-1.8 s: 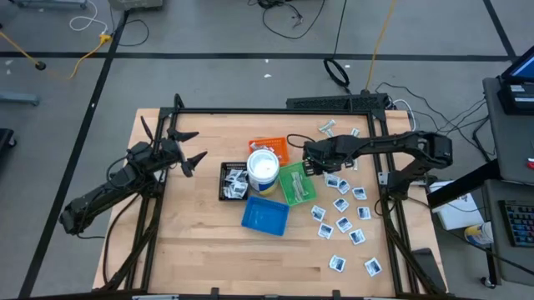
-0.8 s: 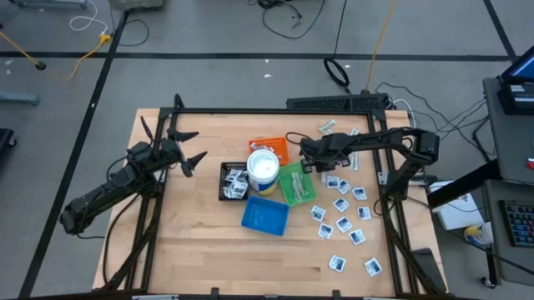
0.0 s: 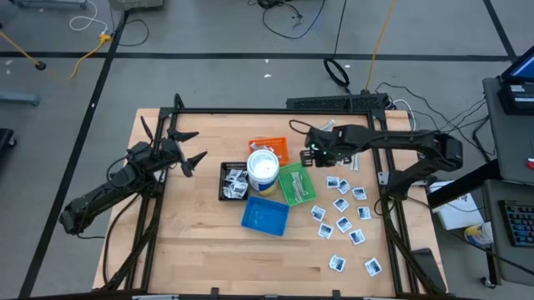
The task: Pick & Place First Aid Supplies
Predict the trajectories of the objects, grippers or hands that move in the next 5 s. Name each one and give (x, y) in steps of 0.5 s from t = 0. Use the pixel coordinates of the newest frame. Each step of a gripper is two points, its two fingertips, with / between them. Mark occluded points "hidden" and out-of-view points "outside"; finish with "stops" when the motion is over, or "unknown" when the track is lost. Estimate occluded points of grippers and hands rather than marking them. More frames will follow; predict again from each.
robot's right gripper: (315, 161)/(315, 161) (298, 170)/(298, 170) (296, 177)/(297, 176) (292, 166)/(300, 164) (299, 158)/(305, 153) (313, 150)/(316, 143) (319, 144)/(322, 137) (319, 149)/(322, 143) (320, 146)/(320, 145) (325, 141)/(325, 141) (328, 146)/(328, 146)

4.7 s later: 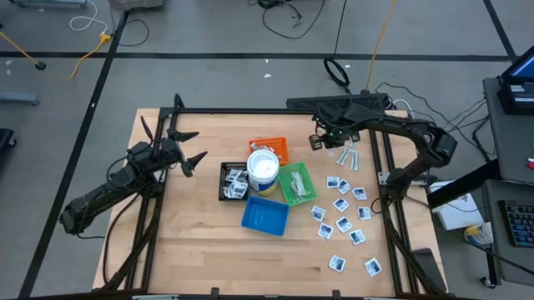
wrapped adhesive bandage: (326, 149) (323, 159) (311, 176) (302, 186) (298, 189) (293, 189) stops
robot's right gripper: (328, 143)/(328, 143) (322, 153)/(322, 153) (303, 172)/(303, 172) (294, 183)/(294, 183) (292, 182)/(298, 180) (291, 181)/(299, 174) (301, 174)/(306, 165) (312, 146)/(319, 139) (327, 128)/(335, 124) (329, 131)/(338, 127) (330, 138)/(337, 134)

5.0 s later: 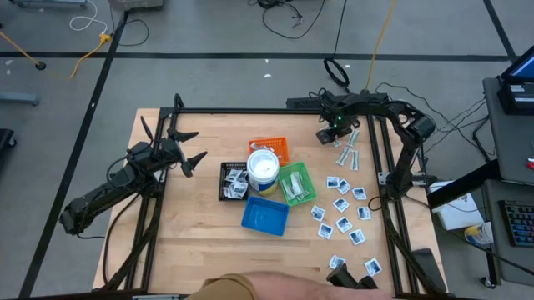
wrapped adhesive bandage: (333, 137) (332, 137) (333, 136) (329, 141) (313, 160) (301, 178) (298, 183) stops
robot's right gripper: (330, 138)/(337, 134) (334, 138)/(334, 138) (334, 133)/(334, 133) (329, 140)/(329, 140) (309, 162)/(309, 162) (299, 179)/(299, 179) (295, 181)/(296, 181) (291, 180)/(301, 175) (297, 179)/(302, 169) (303, 158)/(309, 150) (316, 125)/(325, 119)

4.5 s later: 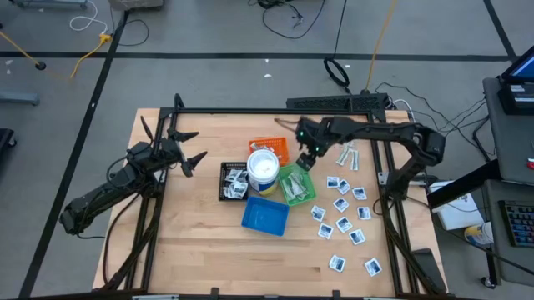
wrapped adhesive bandage: hidden hidden hidden (326, 125) (325, 124) (328, 124) (331, 125) (320, 141) (307, 168) (298, 180) (295, 182)
robot's right gripper: (303, 158)/(309, 150) (316, 125)/(325, 119) (324, 113)/(334, 110) (323, 119)/(331, 119) (319, 123)/(324, 123) (324, 121)/(324, 121) (331, 125)/(331, 125) (318, 141)/(318, 141) (302, 170)/(302, 170) (296, 177)/(296, 177) (292, 177)/(293, 176)

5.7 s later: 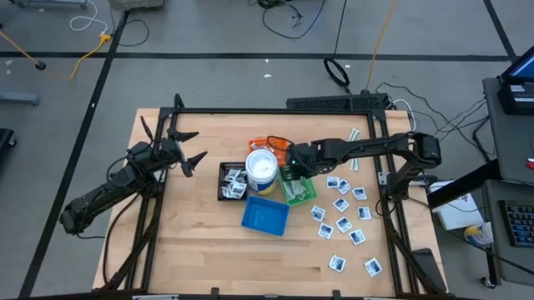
wrapped adhesive bandage: (343, 156) (343, 156) (343, 156) (343, 156) (343, 156) (343, 156) (342, 156) (340, 151) (335, 152) (313, 161) (307, 172)
robot's right gripper: (290, 173)/(297, 172) (301, 156)/(306, 155) (312, 146)/(318, 146) (330, 145)/(340, 147) (337, 148)/(346, 150) (333, 152)/(341, 154) (336, 154)/(336, 154) (334, 149)/(334, 149) (331, 152)/(331, 152) (305, 162)/(305, 162) (300, 176)/(300, 176)

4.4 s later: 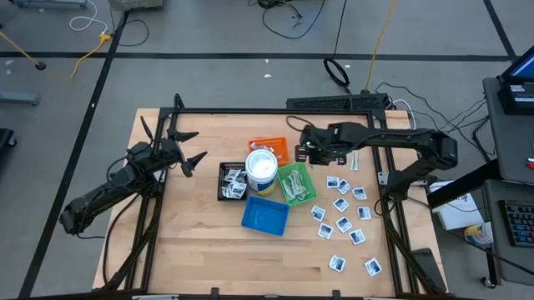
wrapped adhesive bandage: (315, 159) (308, 170) (302, 181) stops
robot's right gripper: (310, 160)/(310, 160) (300, 173)/(300, 173) (297, 182)/(297, 182) (295, 179)/(295, 179) (291, 174)/(299, 173) (301, 160)/(309, 160) (335, 155)/(343, 156) (348, 155)/(356, 157) (348, 158)/(357, 160) (346, 161)/(354, 163) (347, 165)/(352, 167)

